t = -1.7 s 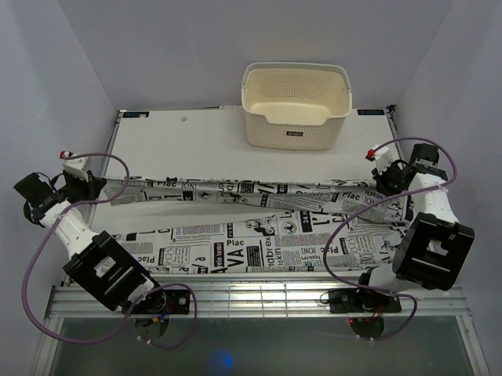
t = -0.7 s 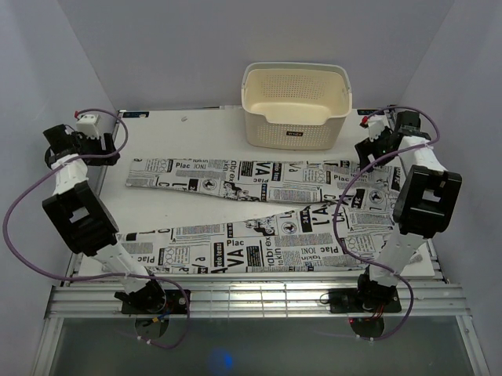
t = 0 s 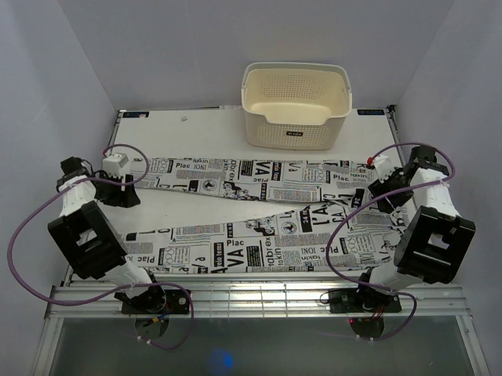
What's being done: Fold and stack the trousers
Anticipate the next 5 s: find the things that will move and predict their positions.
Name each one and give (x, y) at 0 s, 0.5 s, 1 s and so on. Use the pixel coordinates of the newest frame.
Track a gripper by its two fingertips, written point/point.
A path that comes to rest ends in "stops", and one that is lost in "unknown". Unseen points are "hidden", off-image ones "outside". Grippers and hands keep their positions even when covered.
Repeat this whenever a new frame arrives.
newspaper-print trousers: (275, 221) (274, 219) (272, 216) (269, 211) (269, 211) (269, 212) (271, 214) stops
robot's left gripper: (124, 198)/(139, 201) (130, 238)/(141, 241) (128, 212)/(141, 211) (120, 202)/(138, 204) (126, 214)/(144, 215) (127, 227)/(145, 228) (126, 224)/(144, 225) (114, 174)/(129, 172) (148, 172)/(159, 170) (142, 163)/(155, 161) (134, 176)/(149, 174)
robot's right gripper: (380, 210)/(392, 200) (382, 235)/(391, 228) (401, 215)/(410, 210) (397, 220)/(406, 218) (387, 227)/(395, 226) (395, 225)/(395, 225) (400, 233)/(406, 232) (386, 204)/(393, 202) (364, 209)/(368, 208) (359, 211)/(377, 204) (359, 216)/(375, 204)

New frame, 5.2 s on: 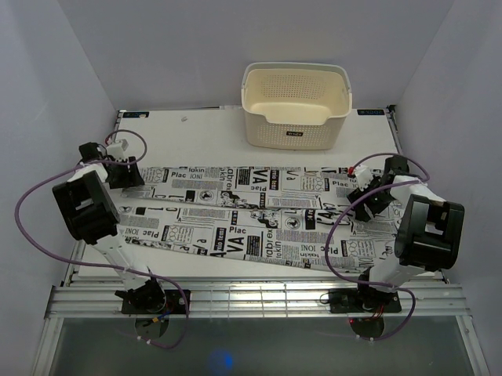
robot's left gripper: (128, 185)/(143, 184) (115, 185)/(134, 185) (114, 156)/(132, 162) (122, 152)/(134, 160) (129, 164)/(139, 173) (129, 162)/(139, 171) (128, 159)/(138, 169) (131, 168)/(139, 179) (134, 175)/(137, 179) (136, 180)/(136, 181) (133, 178)/(133, 178)
robot's right gripper: (359, 218)/(373, 206) (363, 190)/(377, 179) (373, 161)/(382, 150) (371, 173)/(376, 165) (378, 169)/(384, 156) (379, 175)/(385, 160) (376, 181)/(377, 177) (376, 180)/(376, 179) (376, 178)/(376, 178) (377, 174)/(377, 173) (385, 165)/(386, 164)

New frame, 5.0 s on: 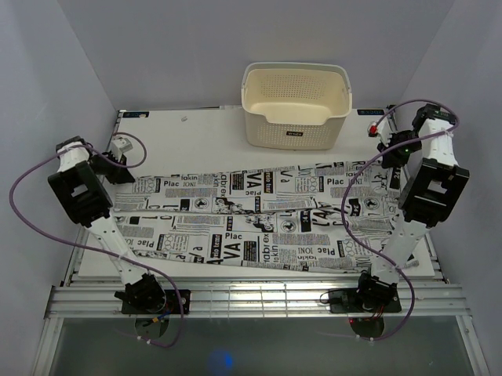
newspaper-print trousers: (266, 219) (264, 223) (265, 236) (266, 240) (267, 243) (267, 234) (267, 224) (267, 228) stops
robot's left gripper: (134, 180)/(134, 180) (120, 185)/(120, 185) (133, 237)/(133, 237) (113, 210)/(113, 210) (119, 245)/(119, 245) (122, 239)/(122, 239) (117, 233)/(117, 233) (106, 231)/(117, 237) (88, 199)/(109, 212) (138, 237)/(142, 238) (101, 248)/(105, 248)
robot's right gripper: (383, 167)/(384, 166) (400, 193)/(400, 192) (391, 242)/(392, 241) (410, 220)/(410, 219) (400, 266)/(400, 265) (392, 249)/(392, 248) (398, 227)/(398, 226) (399, 251)/(406, 234) (422, 230)/(436, 206) (374, 247)/(383, 232) (381, 255)/(388, 244)

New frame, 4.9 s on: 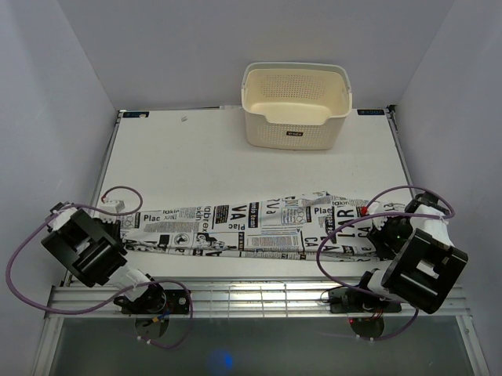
robot's left gripper: (118, 251)/(122, 252) (92, 236)/(103, 238) (106, 234)/(117, 237) (105, 244)/(110, 246) (132, 191)/(145, 203) (241, 221)/(243, 238) (290, 237)/(291, 249) (300, 247)/(301, 256) (302, 251)/(302, 251) (305, 253)/(305, 253) (302, 253)/(302, 265)
robot's right gripper: (379, 256)/(387, 244) (384, 242)/(391, 232) (382, 244)/(389, 234) (381, 254)/(386, 247) (360, 212)/(365, 202) (325, 194)/(331, 190) (319, 193)/(325, 188) (317, 197)/(323, 193) (317, 198)/(317, 198) (318, 196)/(318, 196) (319, 194)/(319, 194)

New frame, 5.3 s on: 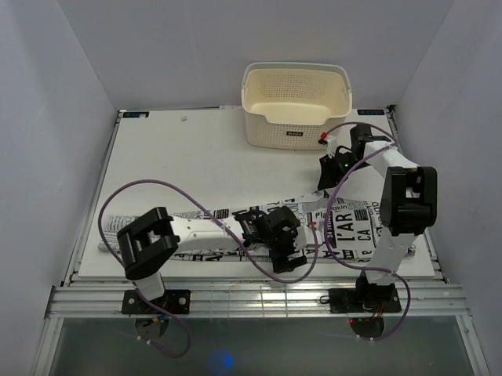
robot's left gripper: (290, 244)/(293, 268) (293, 185)/(303, 201) (301, 185)/(311, 196) (310, 188)/(318, 195) (314, 196)/(314, 196) (302, 180)/(309, 187) (226, 171)/(236, 180) (194, 239)/(197, 245) (193, 243)/(195, 249) (198, 243)/(200, 250) (197, 250)/(198, 257)
robot's right gripper: (318, 188)/(322, 185) (356, 192)/(363, 188) (356, 239)/(360, 232) (345, 254)/(347, 245) (349, 258)/(350, 253) (350, 255)/(350, 253) (339, 216)/(344, 204) (311, 228)/(312, 224) (271, 223)/(271, 222) (254, 210)/(254, 208) (247, 240)/(247, 237)

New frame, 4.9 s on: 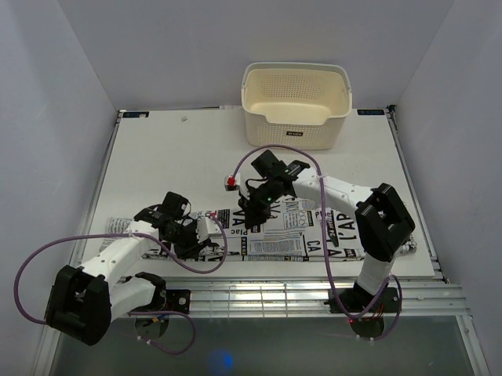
newspaper-print trousers: (267, 230) (267, 230) (265, 233) (264, 234) (263, 233) (269, 221) (275, 214) (276, 214) (277, 214) (270, 214) (244, 213)
robot's left gripper: (197, 249)/(198, 257) (198, 254)/(198, 254) (195, 262)/(195, 262) (196, 246)/(196, 260) (174, 246)/(185, 261) (181, 206)/(194, 218) (116, 171)/(141, 171) (119, 200)/(133, 193) (129, 194)/(130, 193) (108, 195)/(108, 195) (116, 172)/(116, 172)
robot's right gripper: (245, 227)/(246, 224) (250, 235)/(250, 232) (260, 224)/(261, 222) (271, 234)/(274, 228) (315, 235)/(325, 221) (338, 229)/(353, 220) (345, 175)/(365, 160) (347, 188)/(366, 176) stops

